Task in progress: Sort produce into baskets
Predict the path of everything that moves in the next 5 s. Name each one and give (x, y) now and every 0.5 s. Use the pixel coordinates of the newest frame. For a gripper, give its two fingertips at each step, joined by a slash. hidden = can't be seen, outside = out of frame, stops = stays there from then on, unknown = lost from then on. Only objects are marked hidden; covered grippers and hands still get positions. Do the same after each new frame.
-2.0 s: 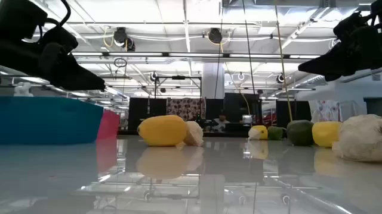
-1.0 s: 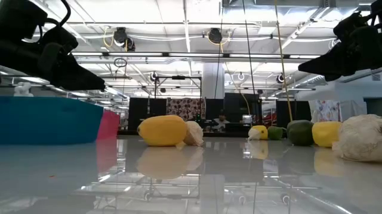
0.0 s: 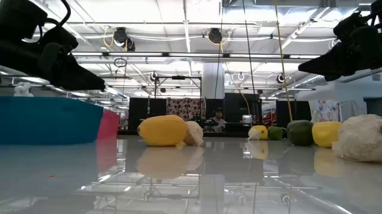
robot's left gripper: (104, 88)/(103, 83) (104, 88)/(103, 83) (106, 83)/(105, 74) (111, 60)/(110, 47) (116, 27)/(107, 11) (136, 23)/(128, 16) (130, 39)/(118, 31) (113, 64)/(104, 58) (101, 35)/(93, 25) stops
robot's right gripper: (299, 68)/(298, 69) (298, 68)/(298, 69) (297, 35)/(296, 37) (291, 17)/(290, 20) (264, 5)/(263, 9) (247, 46)/(247, 47) (304, 83)/(300, 82) (307, 91)/(302, 91) (328, 114)/(317, 112) (321, 125)/(313, 122) (318, 111)/(317, 111)

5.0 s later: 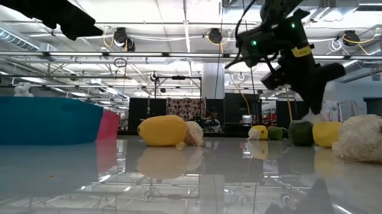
white garlic bulb: (313, 121) (216, 78) (127, 66) hidden hidden hidden hidden hidden hidden hidden hidden
robot's left gripper: (103, 34)/(95, 23) (104, 37)/(100, 28) (102, 41)/(104, 35) (102, 43)/(103, 37) (101, 44)/(102, 39) (101, 44)/(102, 39) (102, 44)/(101, 36) (103, 45)/(102, 37) (110, 46)/(109, 38) (120, 40)/(117, 30) (128, 34)/(122, 24)
robot's right gripper: (318, 111)/(317, 111) (220, 72)/(220, 72) (134, 68)/(134, 68) (102, 82)/(102, 82) (99, 87)/(101, 87) (100, 89)/(105, 90) (134, 72)/(140, 73) (188, 66)/(194, 68) (239, 25)/(240, 38) outside/(353, 11) outside/(377, 92)

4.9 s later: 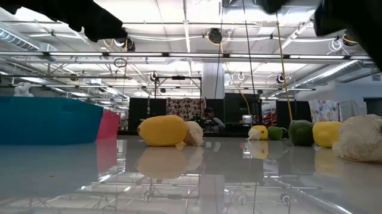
beige garlic bulb: (362, 138) (362, 138) (362, 138) (360, 138) (357, 138) (285, 108) (197, 71) (119, 42) (113, 69) (107, 82) hidden
robot's left gripper: (127, 34)/(122, 24) (128, 35)/(122, 25) (128, 35)/(122, 25) (128, 35)/(122, 25) (128, 35)/(122, 25) (128, 35)/(122, 25) (127, 37)/(121, 29) (105, 50)/(115, 52) (78, 56)/(92, 62) (79, 57)/(93, 64) (81, 59)/(95, 66)
robot's right gripper: outside (349, 93)/(354, 98) (341, 98)/(346, 100) (350, 114)/(352, 115) (380, 154)/(370, 149) (342, 126)/(340, 126) (228, 89)/(232, 91) (110, 40)/(119, 44) (104, 72)/(110, 76) (100, 82)/(106, 86) (97, 82)/(108, 89)

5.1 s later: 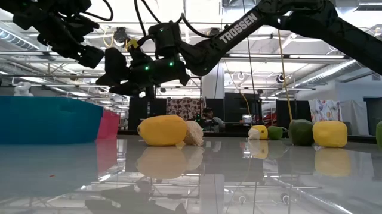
beige garlic bulb: (192, 133) (192, 133) (192, 133) (192, 133) (193, 133) (202, 133) (215, 134) (216, 134) (216, 134) (168, 105) (123, 83)
robot's left gripper: (81, 59)/(95, 66) (94, 65)/(105, 70) (109, 67)/(118, 67) (107, 69)/(116, 69) (107, 69)/(116, 70) (108, 69)/(117, 70) (107, 69)/(117, 70) (108, 69)/(117, 70) (108, 69)/(117, 70) (108, 69)/(117, 70) (92, 64)/(105, 68)
robot's right gripper: (96, 82)/(108, 89) (137, 75)/(147, 80) (184, 107)/(196, 108) (193, 107)/(208, 107) (183, 109)/(202, 108) (179, 126)/(203, 123) (196, 126)/(222, 121) (206, 143)/(234, 137) (207, 142)/(226, 137) (187, 114)/(198, 113) (114, 82)/(123, 86)

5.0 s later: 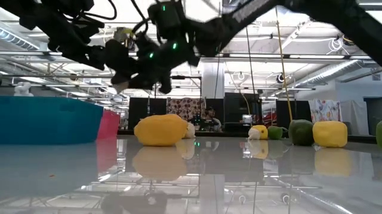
beige garlic bulb: (121, 83) (98, 90) hidden hidden hidden hidden hidden hidden hidden hidden hidden
robot's left gripper: (90, 64)/(104, 68) (86, 66)/(99, 71) (90, 69)/(102, 74) (100, 77)/(111, 79) (120, 85)/(129, 84) (135, 78)/(140, 74) (136, 77)/(141, 72) (135, 79)/(139, 74) (132, 80)/(134, 76) (129, 83)/(129, 79) (132, 79)/(134, 74)
robot's right gripper: (112, 83)/(121, 87) (88, 86)/(97, 91) (93, 83)/(109, 89) (152, 79)/(165, 82) (203, 48)/(214, 46) outside/(258, 7) outside (225, 9)/(236, 17) (229, 85)/(236, 82) (236, 94)/(246, 95) (237, 119)/(253, 121)

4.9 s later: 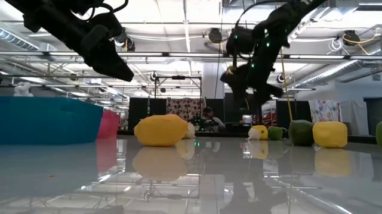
small white garlic bulb: (254, 134) (254, 134) (254, 134) (254, 134) (253, 134) (193, 106) (118, 99) (105, 105) hidden hidden hidden
robot's left gripper: (132, 79)/(133, 75) (132, 79)/(133, 75) (132, 79)/(134, 75) (132, 79)/(134, 75) (132, 79)/(133, 75) (111, 66)/(120, 71) (83, 65)/(96, 72) (79, 70)/(92, 77) (84, 76)/(97, 83) (104, 91)/(113, 93) (111, 80)/(114, 74)
robot's right gripper: (234, 114)/(249, 117) (245, 123)/(263, 124) (244, 131)/(263, 133) (247, 141)/(264, 142) (248, 139)/(255, 140) (184, 108)/(190, 113) (111, 100)/(118, 104) (95, 104)/(105, 109) (96, 93)/(110, 103) (159, 91)/(172, 92) (196, 104)/(207, 101)

